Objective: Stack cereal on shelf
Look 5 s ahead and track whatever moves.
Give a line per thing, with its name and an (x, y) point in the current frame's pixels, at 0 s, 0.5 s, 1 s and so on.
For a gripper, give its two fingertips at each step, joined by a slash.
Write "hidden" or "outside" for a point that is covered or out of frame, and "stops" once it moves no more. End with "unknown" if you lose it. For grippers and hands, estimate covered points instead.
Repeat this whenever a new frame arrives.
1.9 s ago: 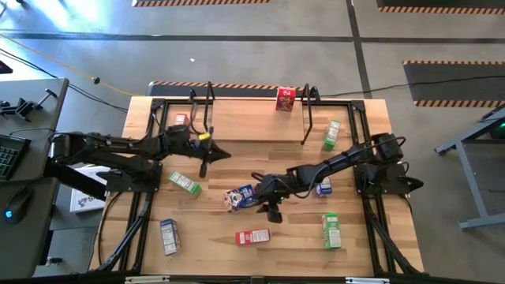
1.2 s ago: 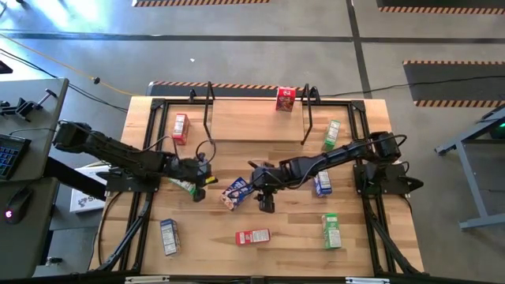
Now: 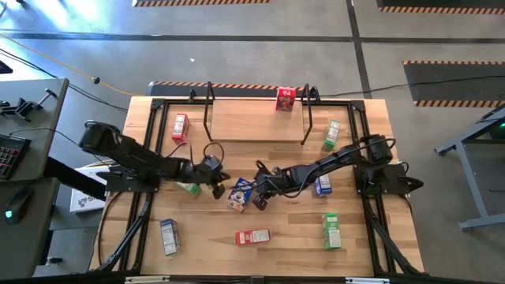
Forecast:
blue cereal box: (241, 195) (239, 192) (244, 182) (248, 174) (245, 175) (236, 179) (241, 184) (240, 187) stops
robot's right gripper: (256, 191)/(256, 191) (250, 183)/(250, 183) (250, 175)/(250, 175) (248, 164)/(248, 164) (249, 167)/(249, 167) (247, 176)/(247, 176) (249, 180)/(249, 180) (250, 186)/(253, 177) (243, 196)/(244, 180) (239, 193)/(238, 178) (240, 193)/(240, 177)

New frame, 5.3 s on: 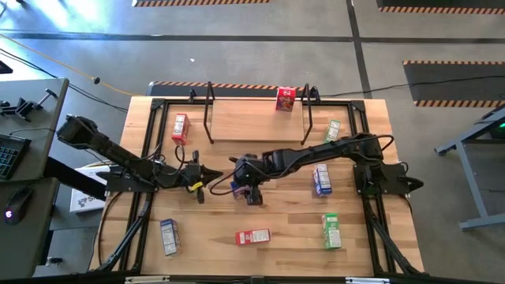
blue cereal box: (240, 189) (240, 175) (238, 142) (252, 101) (257, 95) stops
robot's left gripper: (223, 174)/(223, 174) (223, 173)/(223, 173) (219, 159)/(219, 159) (215, 148)/(215, 148) (213, 143)/(213, 143) (213, 143)/(213, 143) (213, 143)/(213, 143) (213, 143)/(213, 143) (213, 143)/(213, 143) (213, 142)/(213, 142) (212, 139)/(212, 139)
robot's right gripper: (241, 193)/(240, 179) (240, 192)/(239, 184) (239, 146)/(238, 138) (254, 97)/(253, 90) (256, 97)/(256, 90) (256, 97)/(257, 91) (257, 98)/(258, 90) (256, 98)/(257, 89) (254, 97)/(255, 88) (252, 92)/(254, 83) (249, 92)/(249, 85)

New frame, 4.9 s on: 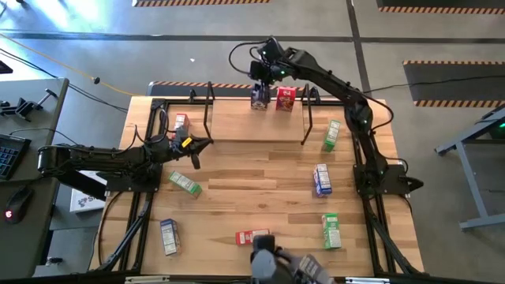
green cereal box: (185, 184) (185, 184) (185, 184) (185, 184) (185, 184) (185, 184) (186, 184) (192, 183) (211, 176) (230, 162) (231, 159)
robot's left gripper: (212, 139)/(212, 139) (213, 142)/(213, 142) (213, 141)/(213, 141) (215, 144)/(216, 144) (220, 157)/(220, 164) (199, 172)/(199, 183) (193, 179)/(190, 192) (193, 180)/(191, 192) (213, 173)/(213, 182) (227, 157)/(228, 166) (229, 154)/(230, 164)
robot's right gripper: (250, 89)/(251, 81) (234, 117)/(234, 117) (241, 140)/(241, 140) (250, 144)/(250, 144) (250, 145)/(250, 145) (250, 149)/(250, 149) (250, 151)/(250, 151) (250, 151)/(250, 151) (250, 152)/(250, 152) (251, 162)/(250, 153) (245, 163)/(244, 147)

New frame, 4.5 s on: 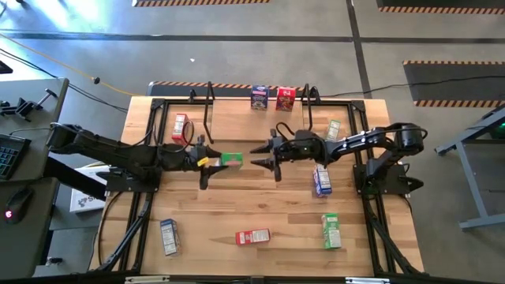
green cereal box: (230, 162) (231, 159) (232, 156) (233, 154) (234, 155) (234, 156) (234, 155) (234, 153) (237, 153) (248, 154) (248, 154)
robot's left gripper: (227, 157)/(228, 166) (229, 154)/(230, 164) (230, 149)/(231, 158) (230, 144)/(230, 154) (230, 146)/(230, 156) (225, 147)/(224, 160) (221, 147)/(222, 158) (212, 126)/(217, 133) (218, 134)/(222, 141) (223, 138)/(224, 140) (225, 150)/(225, 150)
robot's right gripper: (251, 162)/(250, 153) (245, 163)/(244, 147) (246, 163)/(243, 147) (244, 161)/(242, 145) (241, 156)/(240, 146) (242, 158)/(241, 150) (237, 163)/(236, 156) (238, 156)/(238, 148) (240, 155)/(241, 147) (240, 153)/(241, 141) (262, 157)/(262, 152)

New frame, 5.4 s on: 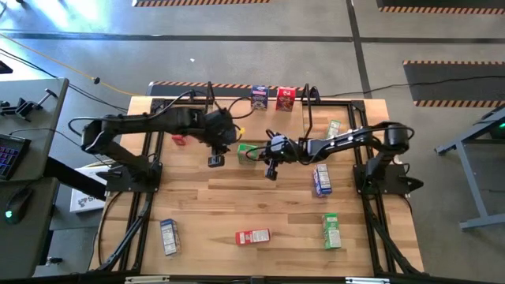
green cereal box: (248, 154) (248, 154) (248, 154) (246, 153) (242, 149) (233, 125) (233, 107) (234, 100) (234, 100) (234, 101) hidden
robot's left gripper: (230, 144)/(230, 150) (239, 142)/(236, 154) (242, 140)/(239, 153) (243, 144)/(240, 156) (240, 143)/(238, 151) (231, 120)/(229, 129) (230, 95)/(231, 103) (234, 93)/(234, 101) (234, 91)/(234, 101) (230, 85)/(231, 95) (230, 113)/(231, 115)

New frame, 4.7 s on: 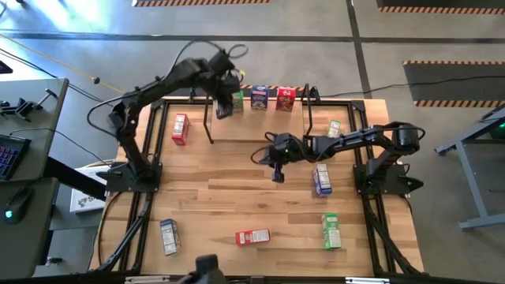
robot's left gripper: (232, 99)/(233, 107) (234, 115)/(234, 115) (234, 108)/(234, 108) (236, 106)/(236, 106) (242, 106)/(242, 106) (238, 122)/(238, 122) (225, 133)/(225, 133) (226, 138)/(226, 138) (227, 141)/(227, 141) stops
robot's right gripper: (260, 163)/(260, 163) (258, 163)/(258, 163) (258, 163)/(258, 163) (258, 163)/(258, 163) (258, 164)/(258, 164) (247, 164)/(247, 164) (273, 182)/(273, 181) (318, 192)/(330, 185) (317, 193)/(331, 188) (311, 194)/(324, 190) (316, 189)/(323, 187)

